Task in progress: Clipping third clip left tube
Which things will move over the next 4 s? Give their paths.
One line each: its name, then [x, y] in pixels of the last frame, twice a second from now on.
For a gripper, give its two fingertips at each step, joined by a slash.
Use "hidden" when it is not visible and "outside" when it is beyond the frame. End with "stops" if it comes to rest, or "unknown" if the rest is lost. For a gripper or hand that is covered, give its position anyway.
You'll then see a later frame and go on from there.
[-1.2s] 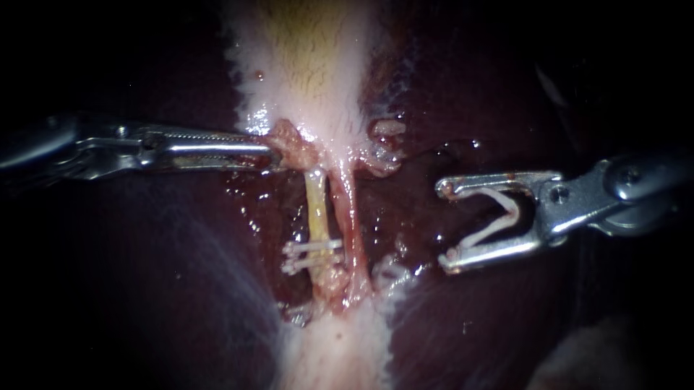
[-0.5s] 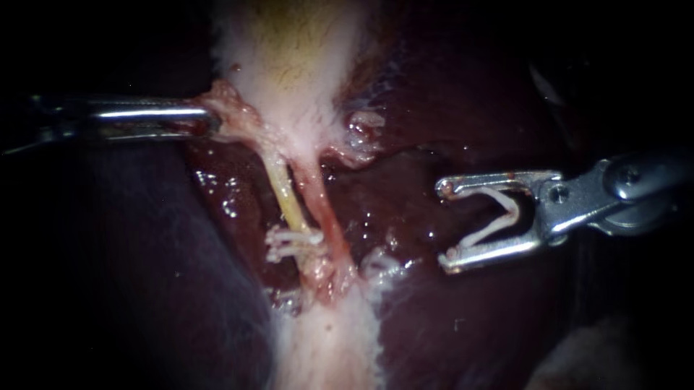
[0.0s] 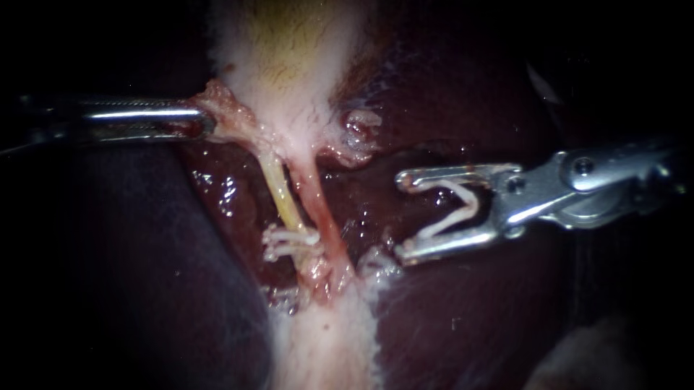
white surgical clip: [446, 212] [374, 225] [337, 224] [325, 206] [301, 194] [282, 185] [275, 176] [278, 167] [285, 172]
right gripper: [397, 180]/[398, 256] [332, 197]/[327, 266] [300, 200]/[291, 260] [291, 185]/[275, 242] [271, 172]/[259, 229] [246, 165]/[238, 220] [232, 158]/[222, 210] [236, 156]/[227, 191] [242, 170]/[239, 187]

